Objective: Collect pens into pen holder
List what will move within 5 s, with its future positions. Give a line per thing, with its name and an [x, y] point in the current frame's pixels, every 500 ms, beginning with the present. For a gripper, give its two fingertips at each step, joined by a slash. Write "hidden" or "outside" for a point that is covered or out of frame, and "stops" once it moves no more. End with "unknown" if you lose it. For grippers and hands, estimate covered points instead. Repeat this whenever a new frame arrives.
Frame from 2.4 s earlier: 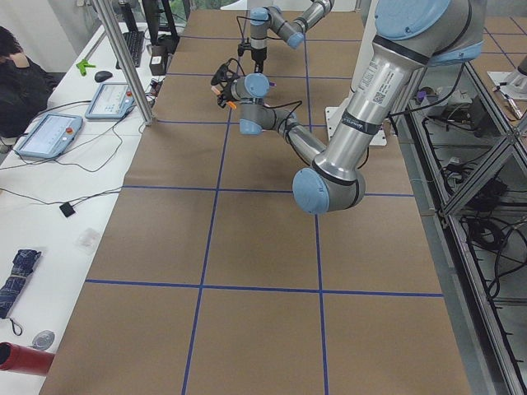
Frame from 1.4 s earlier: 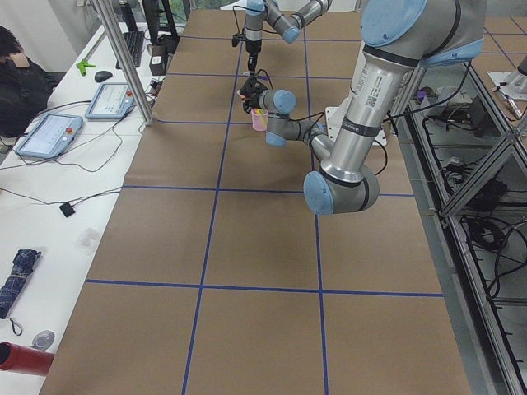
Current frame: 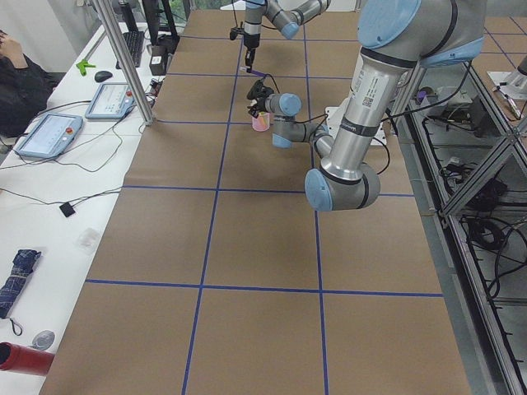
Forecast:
purple pen: [252, 72] [245, 65] [239, 61] [241, 67] [249, 80] [252, 89] [254, 96] [256, 101] [257, 107] [260, 118] [260, 118]
robot's left gripper: [250, 106]/[255, 98] [244, 106]/[255, 89] [228, 122]/[236, 104] [211, 140]/[214, 121] [202, 152]/[206, 132] [199, 156]/[203, 136] [200, 158]/[203, 138] [201, 162]/[205, 142] stops
robot's right gripper: [249, 74]/[250, 72] [241, 66]/[241, 65] [232, 59]/[232, 58] [238, 66]/[237, 66] [247, 81]/[246, 80] [248, 88]/[247, 87] [249, 95]/[248, 94] [252, 100]/[251, 98] [252, 99]/[250, 98] [253, 99]/[249, 96] [257, 94]/[250, 89]

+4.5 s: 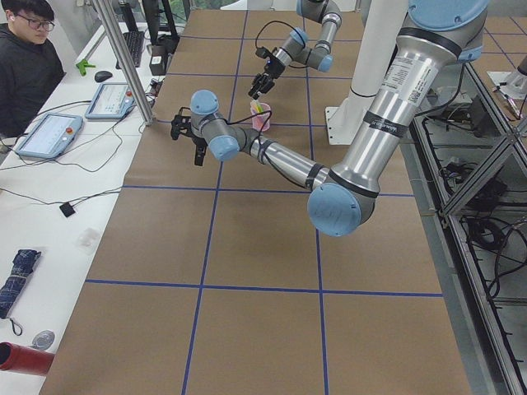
robot's left gripper: [200, 164]/[204, 144] [198, 163]/[203, 143] [188, 174]/[194, 154] [173, 202]/[186, 183] [180, 243]/[194, 220] [202, 272]/[212, 247] [198, 283]/[210, 256] [201, 288]/[213, 260] stops
robot's right gripper: [253, 99]/[249, 96] [257, 95]/[250, 90] [257, 81]/[252, 74] [250, 57]/[250, 51] [252, 43]/[251, 35] [252, 32]/[253, 24] [252, 25]/[253, 18] [254, 17]/[255, 10] [259, 10]/[260, 5] stops

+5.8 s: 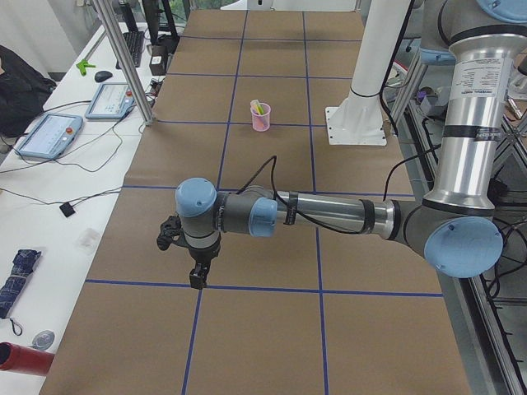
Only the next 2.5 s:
robot's left gripper: [203, 285]/[214, 257] [203, 286]/[214, 258] [209, 287]/[220, 258] [209, 284]/[219, 255] [209, 283]/[219, 254] [214, 284]/[223, 254]

